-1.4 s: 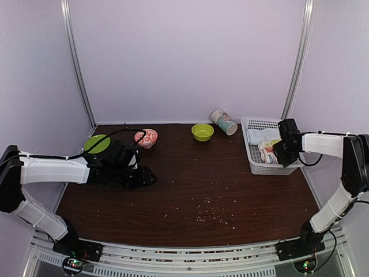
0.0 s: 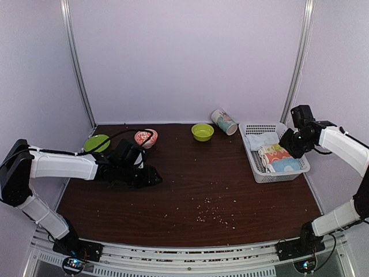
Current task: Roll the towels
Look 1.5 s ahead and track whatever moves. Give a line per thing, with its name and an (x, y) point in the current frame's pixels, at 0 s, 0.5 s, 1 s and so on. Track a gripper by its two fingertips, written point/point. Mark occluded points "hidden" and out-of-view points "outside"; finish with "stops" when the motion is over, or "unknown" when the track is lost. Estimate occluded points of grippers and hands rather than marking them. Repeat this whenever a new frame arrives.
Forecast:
robot's left gripper: (152, 183)/(162, 180) (153, 182)/(162, 180) (147, 176)/(157, 175) (104, 160)/(122, 154)
robot's right gripper: (282, 145)/(289, 152) (286, 166)/(288, 167) (276, 137)/(288, 145) (263, 146)/(282, 151)

